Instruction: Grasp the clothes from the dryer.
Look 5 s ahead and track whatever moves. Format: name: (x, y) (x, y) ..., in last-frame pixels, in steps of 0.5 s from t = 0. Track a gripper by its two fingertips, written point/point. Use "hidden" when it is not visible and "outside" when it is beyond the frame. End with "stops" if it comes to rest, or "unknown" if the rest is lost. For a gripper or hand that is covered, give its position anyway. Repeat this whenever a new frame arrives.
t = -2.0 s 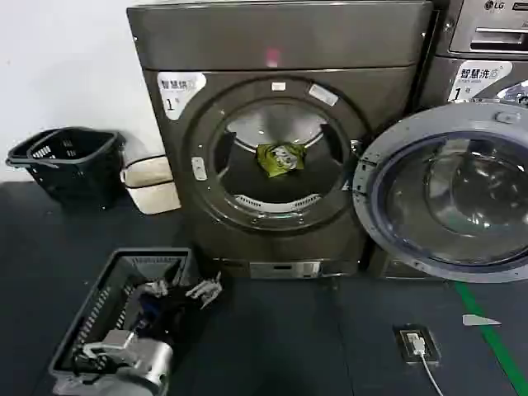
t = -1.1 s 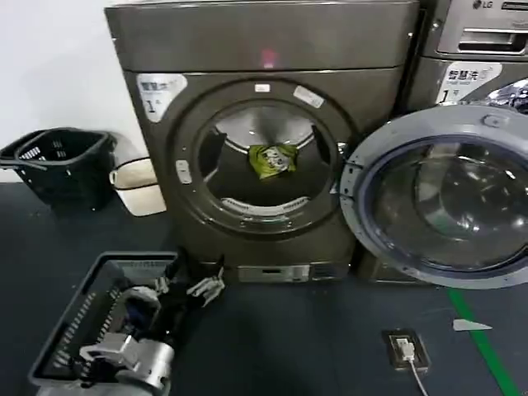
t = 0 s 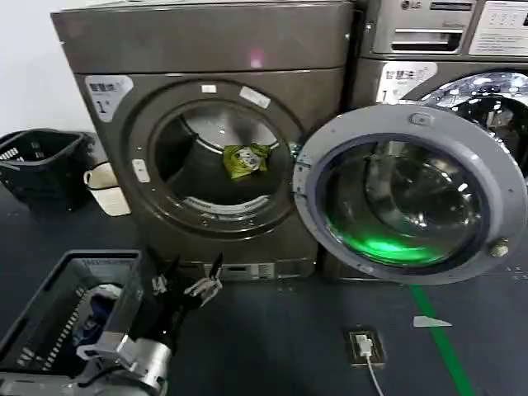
green printed garment: (246, 160) (236, 159) (235, 164) (232, 170) (231, 178) (230, 186) (231, 194) (233, 205) (235, 217) hidden hidden

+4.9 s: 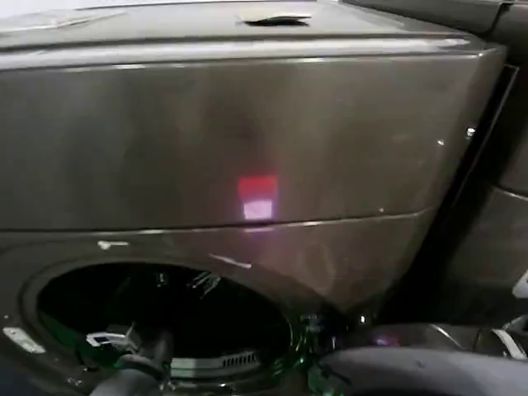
black two-finger gripper: (178, 246)/(220, 244) (179, 245)/(221, 243) (180, 235)/(219, 235) (173, 238)/(212, 239) (166, 241)/(204, 243) (158, 243)/(196, 246) (157, 239)/(194, 242) (158, 238)/(195, 240) (159, 239)/(196, 241) (162, 239)/(198, 241) (167, 236)/(202, 238)

